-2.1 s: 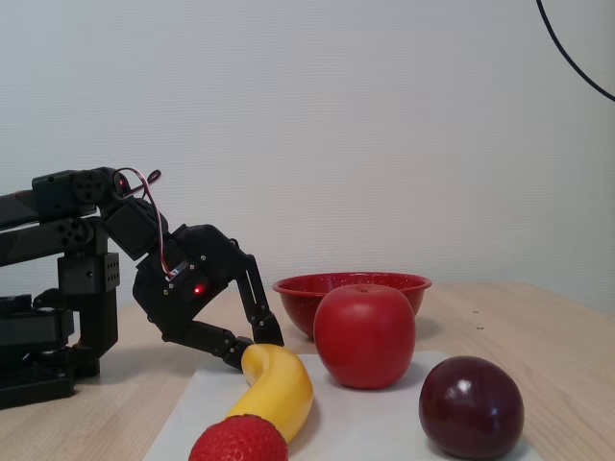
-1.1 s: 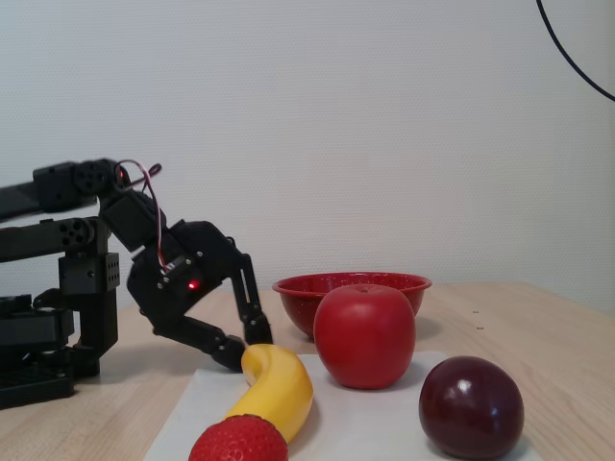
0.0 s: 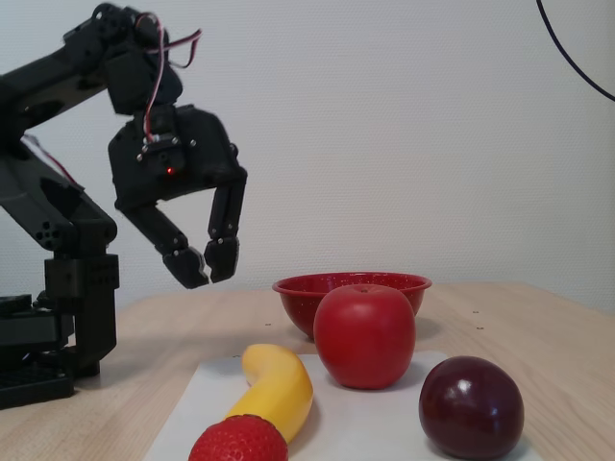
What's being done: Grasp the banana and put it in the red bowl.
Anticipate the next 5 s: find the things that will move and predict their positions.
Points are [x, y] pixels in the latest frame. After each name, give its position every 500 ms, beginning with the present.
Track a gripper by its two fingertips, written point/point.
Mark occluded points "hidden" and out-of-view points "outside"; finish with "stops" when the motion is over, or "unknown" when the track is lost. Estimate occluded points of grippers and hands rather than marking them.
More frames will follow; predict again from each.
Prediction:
yellow banana: [275, 395] [275, 395] [275, 395] [275, 395] [275, 395] [275, 395] [268, 399] [248, 374] [238, 277] [297, 208] [334, 172]
black robot gripper: [200, 285]/[220, 280] [196, 273]/[218, 270] [173, 306]/[236, 305] [177, 343]/[318, 335] [200, 372]/[342, 370] [204, 391]/[344, 398] [238, 398]/[326, 403] [239, 363]/[313, 370] [221, 281]/[305, 277] [267, 223]/[341, 206] [315, 192]/[359, 166]

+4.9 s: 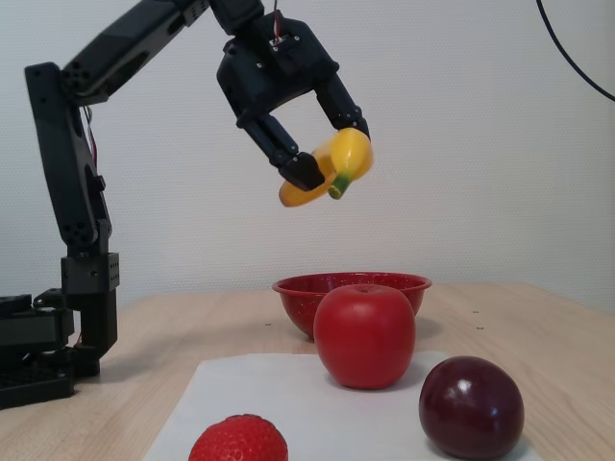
yellow banana: [335, 166] [328, 195] [374, 240] [376, 258] [396, 270] [397, 271] [402, 267] [405, 264] stops
black robot gripper: [316, 186]/[362, 159] [311, 213]/[348, 194] [358, 258]/[387, 233] [359, 275]/[386, 250] [318, 288]/[366, 257] [318, 237]/[342, 224] [311, 191]/[328, 182] [310, 200]/[326, 188] [316, 244]/[328, 230] [323, 287]/[330, 272] [293, 338]/[305, 323]

